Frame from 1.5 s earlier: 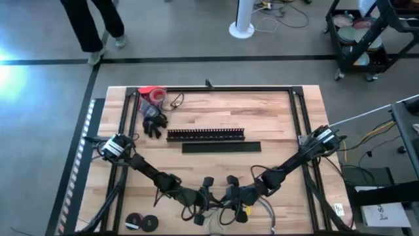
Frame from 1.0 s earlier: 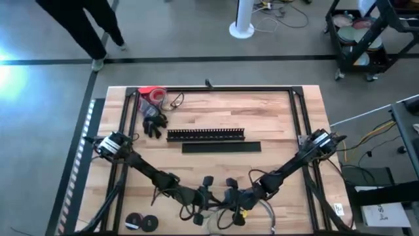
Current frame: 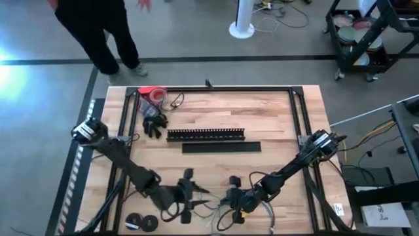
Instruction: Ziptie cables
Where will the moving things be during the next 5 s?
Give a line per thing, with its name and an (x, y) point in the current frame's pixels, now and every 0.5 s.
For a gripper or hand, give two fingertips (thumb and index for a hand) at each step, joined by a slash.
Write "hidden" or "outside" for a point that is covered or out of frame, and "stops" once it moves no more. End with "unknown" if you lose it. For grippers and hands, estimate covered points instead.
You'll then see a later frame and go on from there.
black zip tie: (209, 194) (210, 195) (210, 195) (212, 198) (215, 201) stops
left gripper: (210, 192)/(210, 201) (209, 195)/(209, 205) (208, 199)/(208, 209) (208, 200)/(206, 209) (213, 199)/(207, 207) (216, 200)/(211, 206) stops
right gripper: (220, 200)/(220, 202) (220, 202)/(220, 204) (219, 203)/(220, 205) (219, 205)/(220, 206) (219, 205)/(220, 207) (219, 206)/(220, 208) (218, 208)/(219, 210) (216, 208)/(218, 211) (216, 205)/(218, 211) (215, 202)/(217, 210) (214, 201)/(215, 208)
hand on the left: (57, 9)/(56, 14) (77, 25)/(76, 31) (97, 41)/(95, 48) (128, 49)/(126, 55) (165, 51)/(164, 57) (183, 37)/(182, 42) outside outside outside outside outside
hand on the right: (137, 6)/(142, 10) (148, 10)/(152, 14) (158, 14)/(161, 18) (179, 13)/(182, 17) (210, 13)/(213, 18) (242, 26)/(245, 30) (254, 35)/(258, 40) (247, 33)/(250, 38) (239, 17)/(242, 21) (226, 12)/(229, 17) (224, 17)/(227, 22)

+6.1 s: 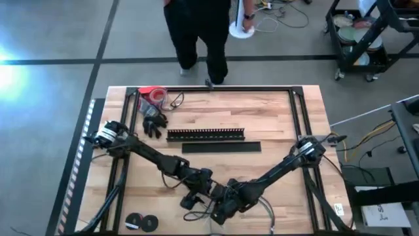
left gripper: (213, 197)/(204, 203) (208, 196)/(200, 203) (208, 194)/(201, 202) (215, 190)/(211, 199) (218, 192)/(214, 200) stops
hand on the left: (168, 3)/(166, 7) outside outside (171, 2)/(169, 5) outside outside outside outside outside (177, 4)/(175, 9) (187, 5)/(185, 10)
hand on the right: (243, 28)/(245, 33) (223, 16)/(226, 20) (225, 6)/(227, 10) (234, 8)/(235, 12) (240, 14)/(236, 19) (278, 23)/(281, 31) (263, 10)/(267, 14) (247, 14)/(249, 18) (244, 23)/(247, 28) (230, 28)/(233, 34) (243, 31)/(246, 36)

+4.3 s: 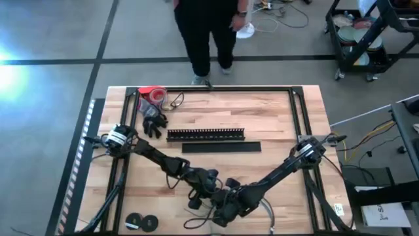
black zip tie: (212, 197) (212, 197) (215, 196) (217, 195) (218, 194) (219, 192) (218, 191) (216, 191) (215, 190) (213, 190) (211, 189)
left gripper: (217, 198)/(216, 200) (217, 198)/(216, 200) (219, 195)/(217, 197) (220, 192)/(218, 194) (221, 191)/(219, 192) (222, 190)/(220, 191) (222, 190)/(220, 192) (220, 191)/(218, 192) (219, 192)/(216, 194) (220, 192)/(216, 196) (220, 192)/(215, 198)
right gripper: (211, 197)/(213, 200) (211, 197)/(213, 200) (216, 196)/(215, 201) (217, 195)/(216, 200) (217, 192)/(216, 196) (221, 191)/(220, 194) (222, 192)/(221, 195) (219, 193)/(218, 195) stops
hand on the left: (177, 5)/(175, 9) (177, 3)/(175, 8) (203, 7)/(200, 12) (228, 16)/(225, 22) (250, 34)/(246, 40) (263, 50)/(260, 56) (283, 56)/(279, 62) outside outside outside outside
hand on the right: (230, 26)/(234, 31) (229, 31)/(232, 37) (264, 29)/(267, 35) (285, 24)/(287, 30) (294, 20)/(297, 25) (315, 34)/(319, 39) (335, 42)/(337, 47) (373, 58)/(372, 64) (377, 68)/(375, 74) (331, 68)/(332, 74) (285, 67)/(289, 73)

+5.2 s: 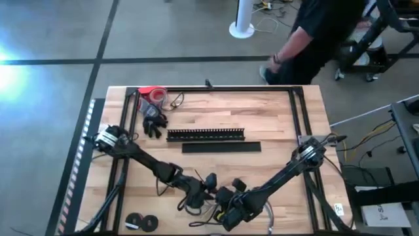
black zip tie: (211, 189) (211, 189) (212, 190) (212, 190) (212, 190) (212, 189) (212, 189) (212, 189) (214, 189) (216, 191) (217, 196)
right gripper: (217, 194)/(216, 197) (217, 194)/(216, 197) (217, 194)/(216, 197) (217, 194)/(216, 197) (217, 195)/(216, 197) (217, 195)/(216, 197) (217, 195)/(216, 197) (217, 195)/(216, 197) (219, 196)/(218, 199) (222, 199)/(221, 203) (224, 201)/(223, 204)
hand on the right: (267, 67)/(272, 73) (261, 56)/(266, 61) (240, 41)/(244, 45) outside outside outside outside outside outside outside outside

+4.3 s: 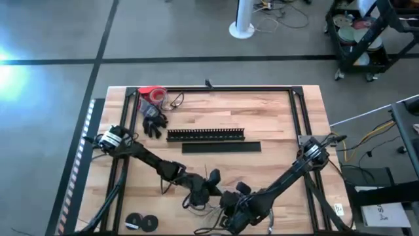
black zip tie: (215, 189) (217, 194) (219, 198) (220, 200) (220, 200) (221, 199) (222, 198) (219, 197) (215, 196) (213, 193) (212, 191)
left gripper: (223, 194)/(222, 196) (222, 197)/(220, 199) (220, 200)/(218, 201) (220, 201)/(218, 202) (222, 200)/(220, 201) (224, 198)/(222, 200) (225, 197)/(223, 198) (221, 197)/(219, 199) (217, 196)/(215, 197) (214, 192)/(212, 193) (213, 188)/(211, 189)

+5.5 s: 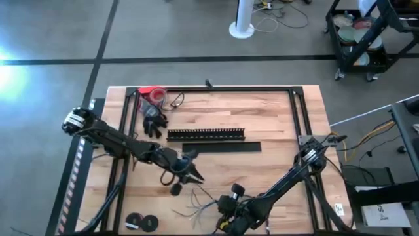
left gripper: (204, 180)/(203, 184) (194, 180)/(192, 188) (213, 198)/(209, 203) (214, 197)/(211, 201) (215, 195)/(213, 198) (215, 194)/(213, 196) (212, 193)/(210, 194) (210, 189)/(208, 192) (209, 184)/(206, 191) (217, 190)/(214, 195) (218, 193)/(215, 196)

